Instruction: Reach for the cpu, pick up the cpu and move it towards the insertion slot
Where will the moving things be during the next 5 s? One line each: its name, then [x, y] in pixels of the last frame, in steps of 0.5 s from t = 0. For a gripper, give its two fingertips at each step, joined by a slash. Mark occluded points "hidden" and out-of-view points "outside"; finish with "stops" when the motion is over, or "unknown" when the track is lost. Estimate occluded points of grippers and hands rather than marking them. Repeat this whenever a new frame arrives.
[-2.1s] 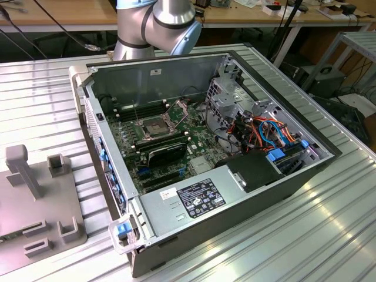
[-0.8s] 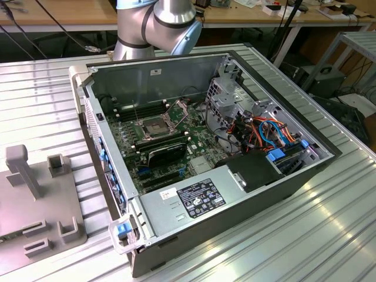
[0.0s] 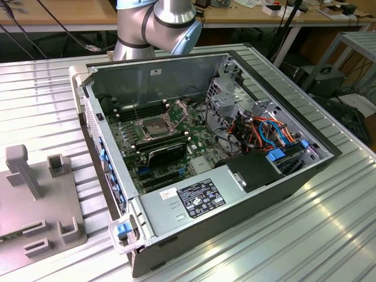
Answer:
gripper: outside outside outside outside outside outside outside outside outside [4, 131]/outside [14, 129]/outside

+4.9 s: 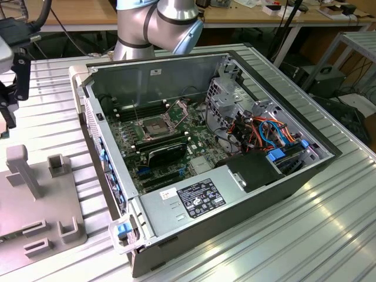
silver CPU chip with green edges: [0, 125] [3, 124] [6, 123] [9, 123] [17, 121] [25, 120] [32, 118] [38, 117] [44, 116] [49, 115] [52, 115]
gripper: [12, 129]/outside [20, 128]/outside [27, 127]/outside [34, 125]/outside [41, 124]/[2, 131] [48, 123]/[10, 129] [53, 122]/[16, 128] [59, 120]/[23, 127] [64, 120]/[28, 126] [70, 118]/[35, 124] [75, 117]/[41, 123]

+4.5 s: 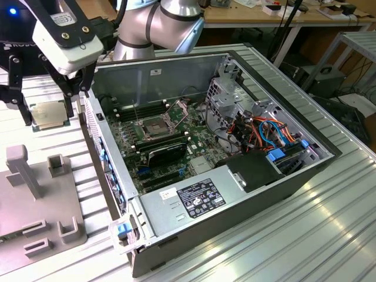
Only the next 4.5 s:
silver CPU chip with green edges: [49, 115] [52, 115] [54, 114] [56, 114] [58, 113] [60, 113] [62, 113] [63, 113] stops
gripper: [70, 118]/[35, 124] [75, 117]/[41, 123] [77, 117]/[42, 123] [78, 117]/[43, 123] [79, 117]/[45, 123] [80, 116]/[46, 122] [82, 116]/[48, 122] [83, 116]/[50, 122] [85, 116]/[51, 121] [87, 115]/[54, 121]

